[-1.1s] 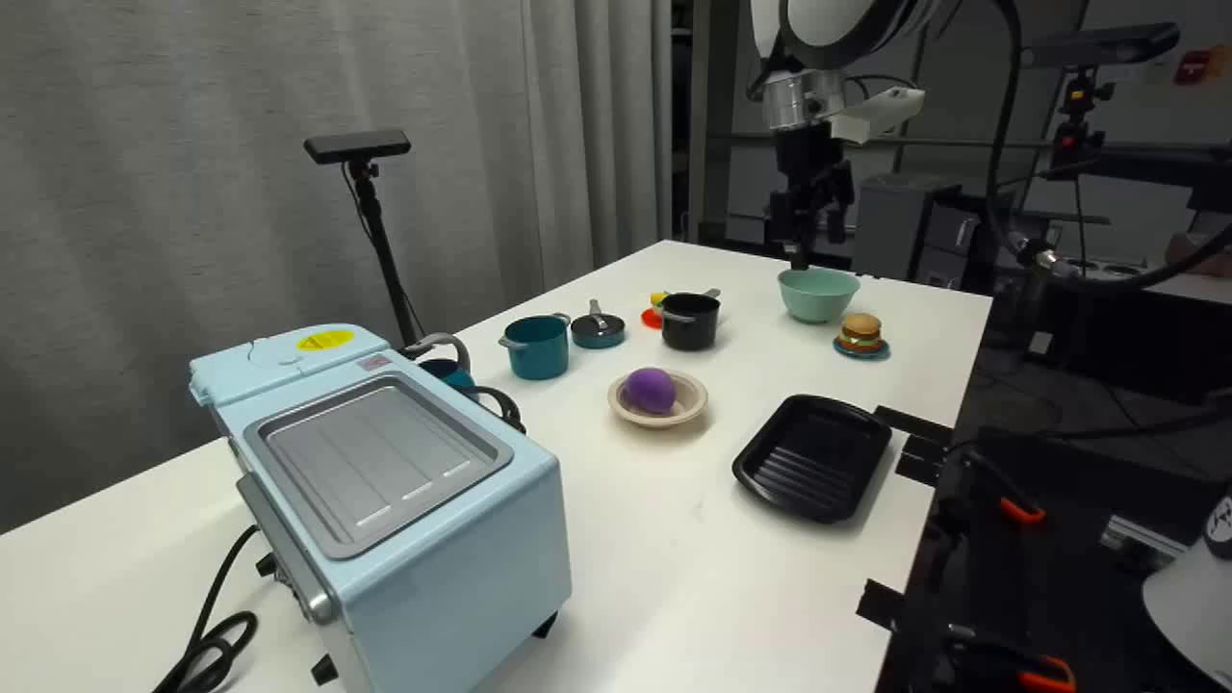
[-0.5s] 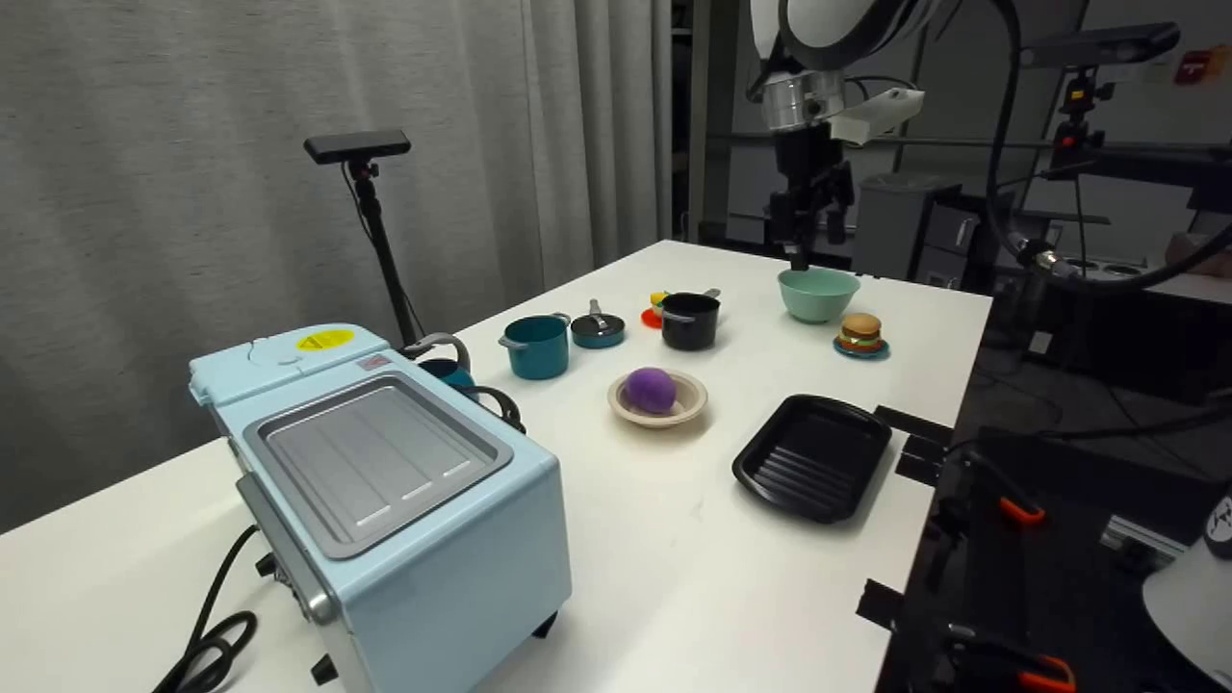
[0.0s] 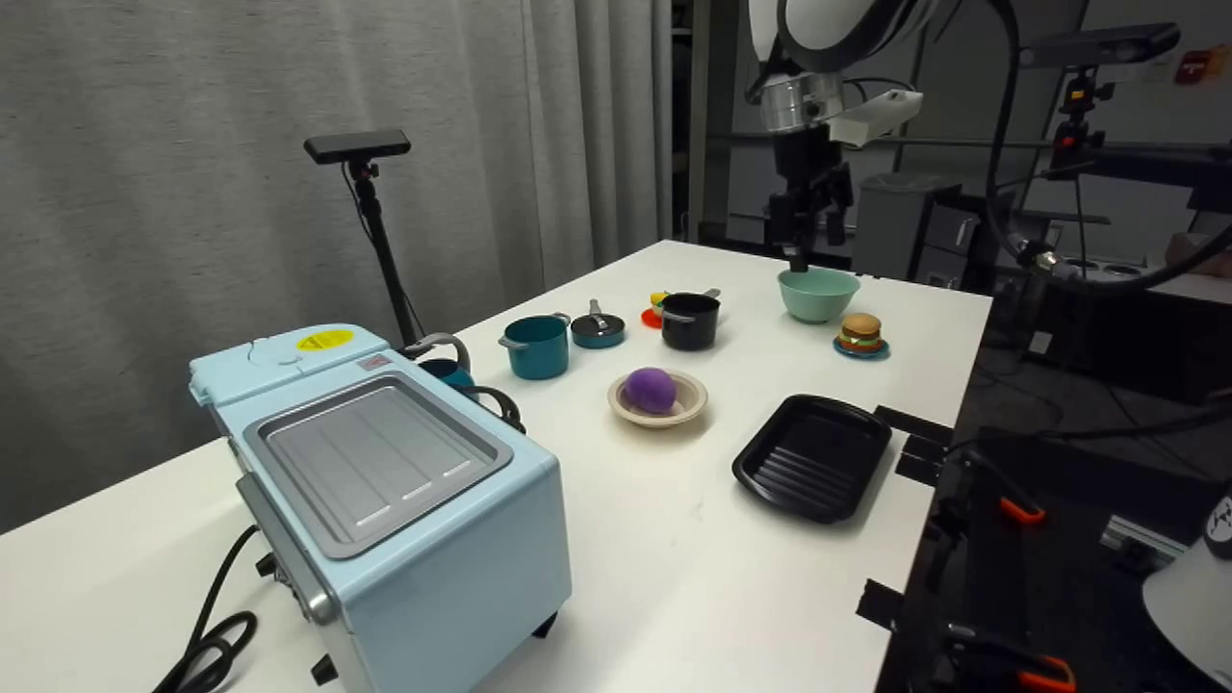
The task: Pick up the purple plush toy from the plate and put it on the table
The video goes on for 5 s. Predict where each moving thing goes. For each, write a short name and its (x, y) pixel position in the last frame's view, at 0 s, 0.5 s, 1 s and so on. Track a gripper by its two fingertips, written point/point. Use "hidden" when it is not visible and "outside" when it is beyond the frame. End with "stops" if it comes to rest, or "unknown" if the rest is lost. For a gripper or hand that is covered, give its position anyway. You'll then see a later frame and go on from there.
purple plush toy: (649, 391) (649, 391) (649, 391) (649, 391) (649, 391) (646, 395) (640, 389) (628, 353) (652, 324) (695, 313) (739, 339)
beige plate: (658, 398) (658, 398) (658, 398) (658, 398) (658, 398) (646, 401) (636, 401) stops
gripper: (835, 243)/(802, 268) (798, 258)/(763, 285) (732, 294)/(692, 320) (686, 333)/(646, 359) (672, 361)/(633, 388) (664, 377)/(628, 402) (650, 382)/(635, 393) (636, 352)/(626, 358) (650, 307)/(640, 311) (709, 309)/(699, 313) (751, 340)/(742, 344)

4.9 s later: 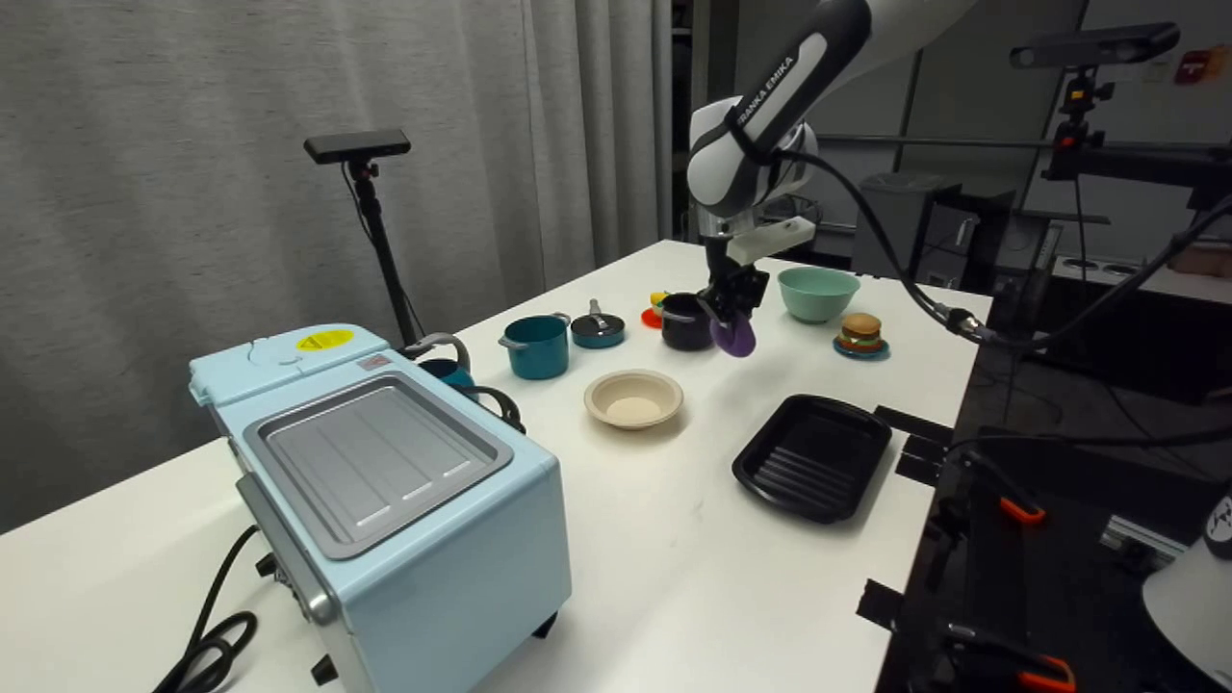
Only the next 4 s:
purple plush toy: (732, 333) (759, 356) (775, 363) stops
gripper: (743, 332)/(734, 336) (768, 353)/(759, 359) (784, 358)/(776, 364) (794, 351)/(771, 367) (797, 340)/(763, 364) (786, 312)/(752, 334) (780, 288)/(746, 307) stops

